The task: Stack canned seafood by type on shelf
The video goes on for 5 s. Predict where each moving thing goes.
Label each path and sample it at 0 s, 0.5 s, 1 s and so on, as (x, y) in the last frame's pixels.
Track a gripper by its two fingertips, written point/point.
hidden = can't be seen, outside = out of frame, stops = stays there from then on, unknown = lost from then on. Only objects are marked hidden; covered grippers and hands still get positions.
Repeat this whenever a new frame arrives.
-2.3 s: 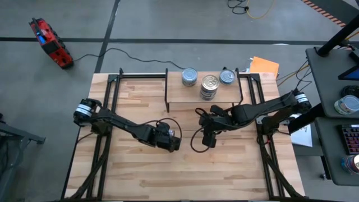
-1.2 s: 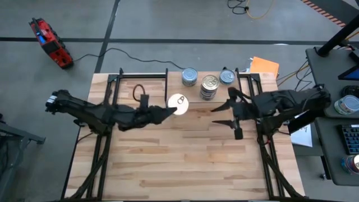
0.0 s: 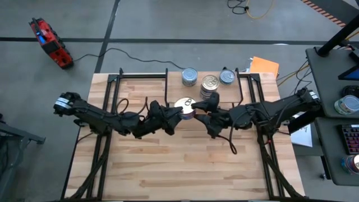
wide can with gold pull-tab lid: (186, 108) (186, 109) (187, 104) (202, 86) (208, 83) (212, 81) stops
robot's left gripper: (185, 112)/(183, 108) (186, 113)/(183, 108) (187, 113)/(182, 106) (187, 106)/(182, 100) (177, 91)/(177, 89) (175, 86)/(177, 85) (175, 86)/(177, 86) (174, 85)/(177, 86) (174, 85)/(177, 86) (174, 85)/(177, 85) (189, 94)/(193, 101)
robot's right gripper: (193, 115)/(192, 105) (191, 113)/(190, 107) (193, 109)/(193, 102) (205, 93)/(207, 85) (213, 90)/(216, 83) (215, 85)/(216, 78) (214, 86)/(216, 78) (213, 88)/(215, 79) (212, 90)/(215, 80) (213, 90)/(216, 79) (214, 89)/(217, 78)

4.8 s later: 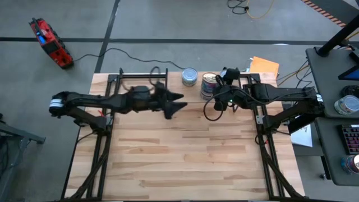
robot's left gripper: (183, 95)/(186, 102) (193, 92)/(197, 99) (193, 88)/(197, 96) (192, 88)/(196, 95) (180, 88)/(182, 98) (176, 94)/(179, 104) (150, 92)/(151, 102) (129, 94)/(128, 104) (136, 99)/(137, 107) (136, 98)/(138, 106) (138, 100)/(140, 107)
robot's right gripper: (213, 89)/(217, 78) (215, 90)/(220, 78) (214, 89)/(220, 77) (212, 91)/(218, 78) (209, 97)/(214, 86) (206, 104)/(208, 90) (219, 112)/(221, 98) (240, 109)/(240, 95) (232, 112)/(233, 101) (229, 112)/(232, 101) (229, 112)/(231, 102)

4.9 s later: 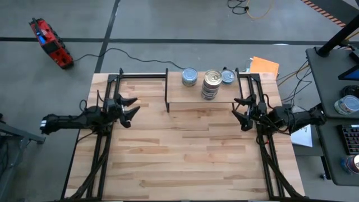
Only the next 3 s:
robot's left gripper: (138, 99)/(140, 107) (139, 100)/(142, 108) (141, 101)/(144, 109) (142, 102)/(145, 110) (143, 103)/(146, 111) stops

